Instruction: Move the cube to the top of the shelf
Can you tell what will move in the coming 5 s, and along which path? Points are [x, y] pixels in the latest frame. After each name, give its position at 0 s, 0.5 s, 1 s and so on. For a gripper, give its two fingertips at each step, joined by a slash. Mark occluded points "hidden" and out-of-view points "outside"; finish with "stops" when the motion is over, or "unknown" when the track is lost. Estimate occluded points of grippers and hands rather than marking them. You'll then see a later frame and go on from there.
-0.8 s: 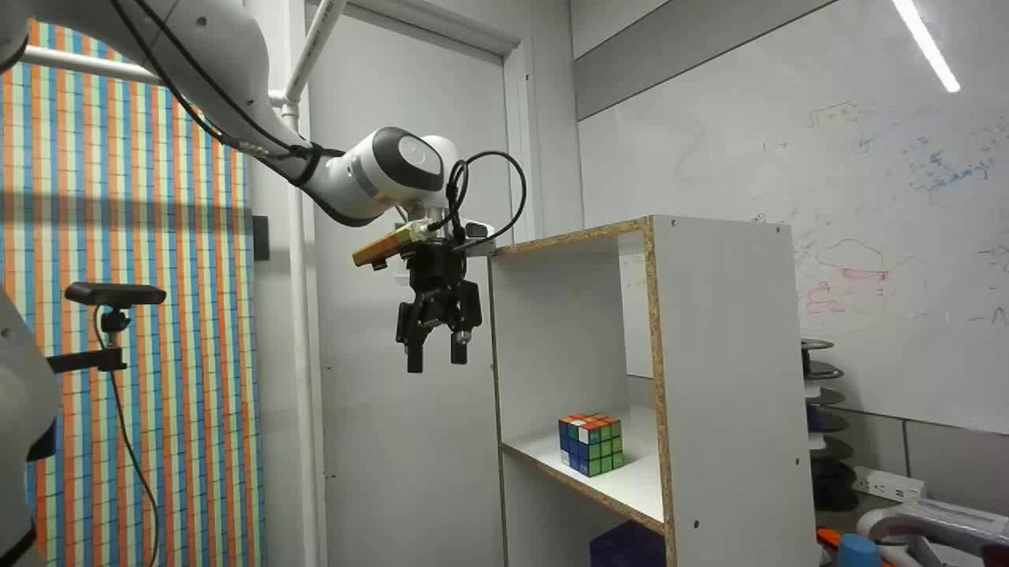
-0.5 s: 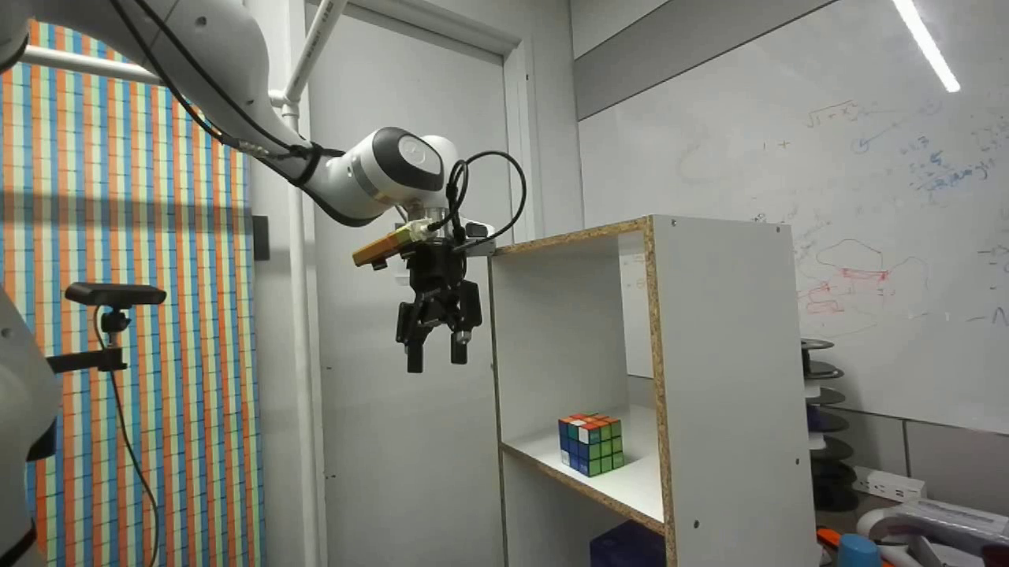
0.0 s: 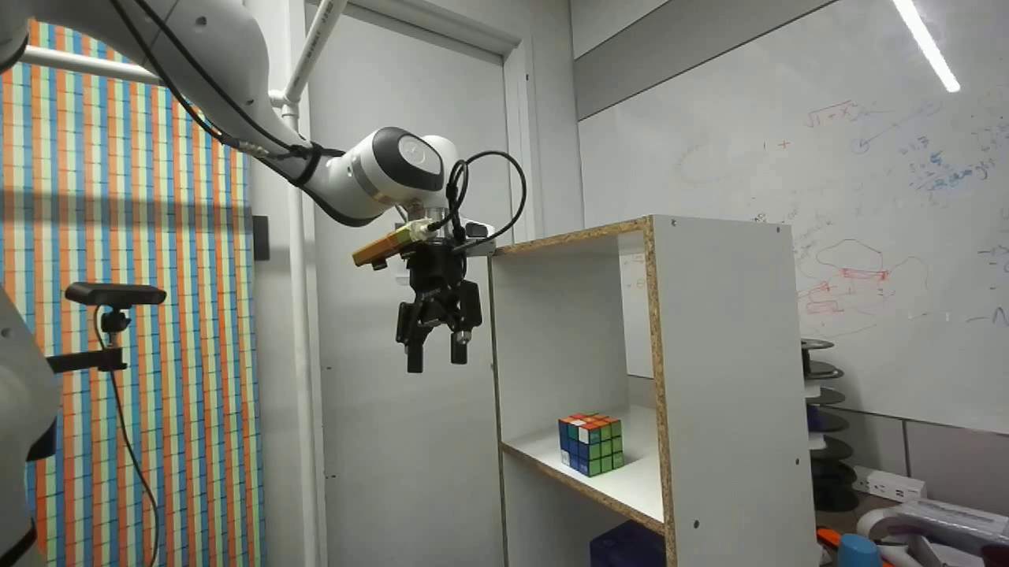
gripper: [461, 361]/[419, 371] [461, 363]/[420, 372] [446, 398]/[409, 405] [442, 389]/[412, 400] [494, 389]/[471, 384] [554, 390]/[526, 375] [549, 442]/[519, 422] [589, 445]/[554, 426] [586, 435]/[554, 414] [596, 435]/[563, 414] [590, 443]/[566, 427]

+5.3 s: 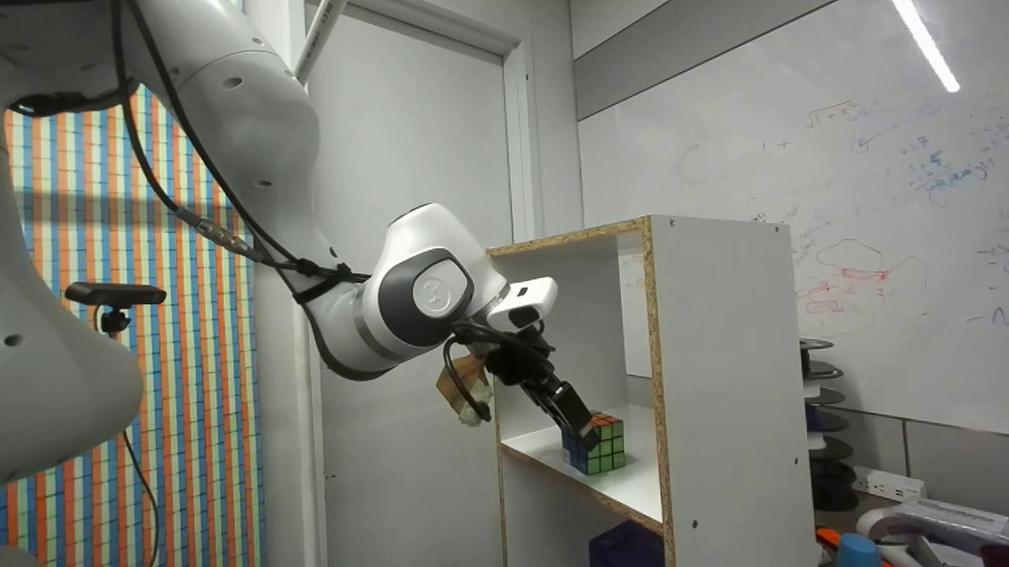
Rubik's cube: [593, 443] [568, 430] [535, 412] [493, 375] [450, 325] [462, 246] [508, 195] [537, 202] [566, 210] [582, 214] [582, 214]
gripper: [590, 442]/[568, 427] [575, 438]/[554, 423] [530, 425]/[514, 412] [489, 369]/[476, 364] [441, 317]/[432, 320] [453, 234]/[443, 241] [507, 185]/[494, 194] [566, 205]/[551, 212] [578, 203]/[559, 212] [536, 187]/[516, 199] [484, 188]/[468, 206]

